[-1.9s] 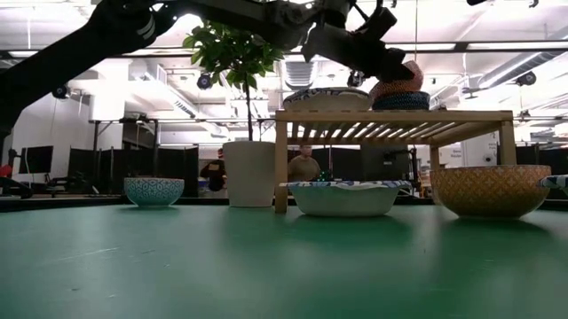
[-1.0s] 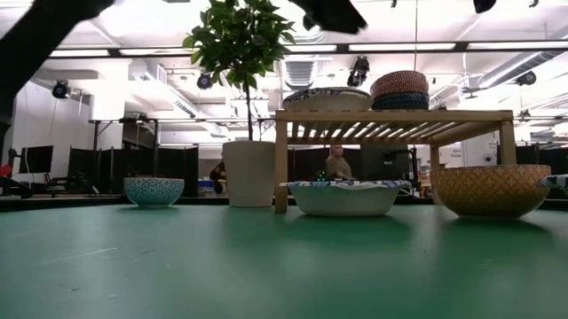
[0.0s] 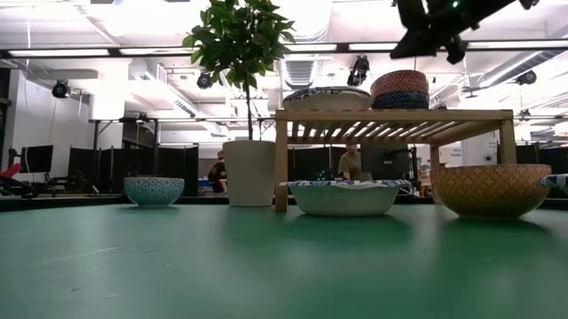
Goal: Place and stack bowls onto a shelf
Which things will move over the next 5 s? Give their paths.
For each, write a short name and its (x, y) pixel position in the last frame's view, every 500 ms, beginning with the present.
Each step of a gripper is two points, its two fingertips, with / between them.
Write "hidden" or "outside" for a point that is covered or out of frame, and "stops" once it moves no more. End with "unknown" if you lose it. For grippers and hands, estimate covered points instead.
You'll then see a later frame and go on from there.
robot's left gripper: outside outside outside outside outside outside outside outside (250, 5)/outside (201, 78)/(202, 67) (210, 86)/(210, 75)
robot's right gripper: (390, 57)/(390, 57) (386, 75)/(386, 75) (398, 65)/(398, 65) (404, 76)/(404, 76) (409, 66)/(409, 66) (389, 63)/(389, 63) (378, 76)/(378, 76) (382, 77)/(382, 77) (386, 32)/(386, 32) outside (406, 27)/(406, 27)

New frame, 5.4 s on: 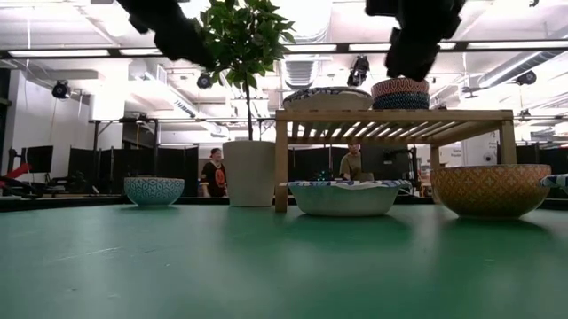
white dish with blue patterned rim: (344, 198) (344, 198) (344, 198) (344, 198) (336, 181) (272, 44) (303, 25) (316, 59) (323, 80) (326, 90) (327, 94)
robot's left gripper: (210, 67)/(200, 54) (196, 50)/(181, 39) (174, 44)/(162, 31) stops
robot's right gripper: (388, 72)/(388, 72) (353, 103)/(353, 103) (346, 159)/(341, 159) (343, 192)/(342, 187) (333, 171)/(333, 171) (275, 13)/(275, 14) (306, 19)/(306, 19) (316, 62)/(316, 62) (319, 72)/(320, 71) (314, 64)/(317, 64) (300, 32)/(302, 37)

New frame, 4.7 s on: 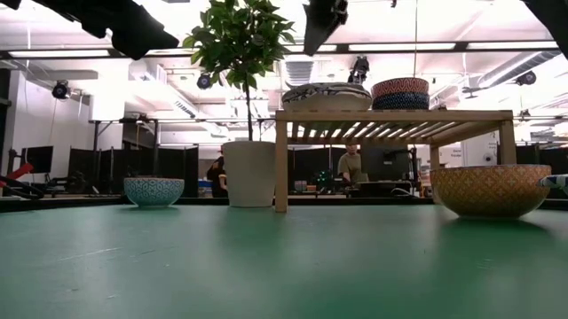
yellow patterned bowl: (491, 190) (491, 190) (491, 190) (491, 190) (488, 189) (473, 187) (410, 128) (321, 21) (344, 26) (370, 53) (389, 56)
robot's right gripper: (308, 54)/(311, 55) (300, 13)/(302, 21) (347, 38)/(358, 50) (442, 129)/(451, 126) (449, 185)/(457, 178) (456, 189)/(456, 189) (400, 110)/(401, 110) outside (334, 19)/(334, 19) (363, 50)/(363, 50) (373, 42)/(373, 42)

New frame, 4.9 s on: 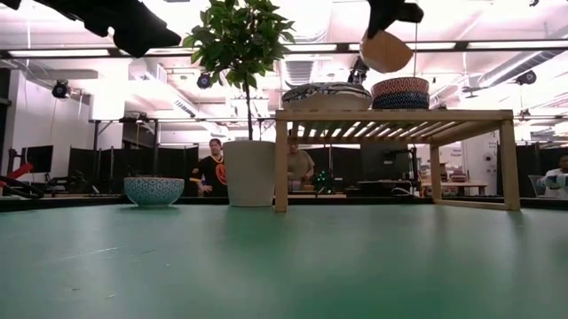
yellow patterned bowl: (386, 51) (400, 73) (402, 76) stops
robot's left gripper: (176, 41)/(164, 29) (176, 43)/(164, 32) (176, 43)/(164, 31) (177, 42)/(164, 30) (177, 42)/(164, 30) (177, 42)/(164, 30) (177, 42)/(164, 30) (177, 42)/(164, 30) (177, 42)/(164, 30) (181, 48)/(174, 37) (181, 48)/(175, 35)
robot's right gripper: (371, 39)/(371, 39) (383, 66)/(383, 66) (386, 71)/(386, 71) (380, 64)/(387, 67) (376, 72)/(376, 72) (376, 83)/(376, 83) (387, 74)/(387, 74) (400, 44)/(400, 44) (400, 44)/(400, 44) (389, 18)/(389, 18) (453, 76)/(453, 76)

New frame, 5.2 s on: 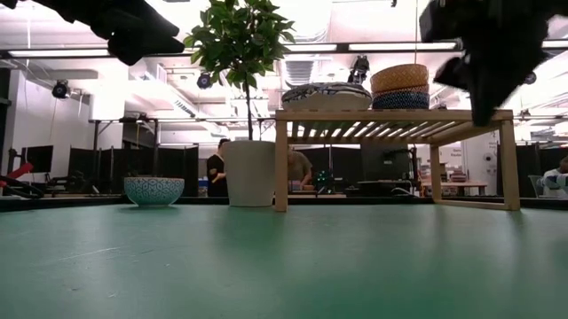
white dish with blue patterned rim: (561, 188) (561, 188) (560, 188) (555, 188) (483, 126) (339, 22) (327, 35) (331, 55) (330, 68) (329, 79) (328, 90)
robot's left gripper: (181, 48)/(176, 35) (181, 48)/(175, 35) (181, 48)/(175, 36) (181, 48)/(175, 36) (185, 44)/(182, 35) (187, 33)/(185, 26) (186, 37)/(183, 29) stops
robot's right gripper: (476, 120)/(476, 120) (556, 156)/(531, 162) (556, 176)/(522, 179) outside/(549, 204) (478, 132)/(478, 132) (333, 10)/(333, 10) (349, 22)/(349, 22) (355, 48)/(355, 48) (344, 57)/(348, 59) (347, 53)/(353, 55) (375, 60)/(378, 62)

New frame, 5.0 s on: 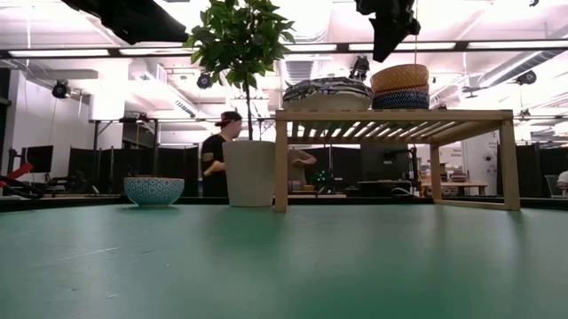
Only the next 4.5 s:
yellow patterned bowl: (399, 80) (399, 80) (399, 81) (399, 81) (399, 81) (400, 82) (403, 87) (403, 89) (399, 91) (395, 93)
robot's right gripper: (375, 60)/(378, 62) (387, 83)/(389, 83) (387, 80)/(389, 80) (405, 50)/(407, 51) (399, 64)/(401, 63) (392, 78)/(394, 78) (398, 85)/(400, 85) (395, 95)/(398, 95) (390, 79)/(392, 79) (380, 91)/(383, 91)

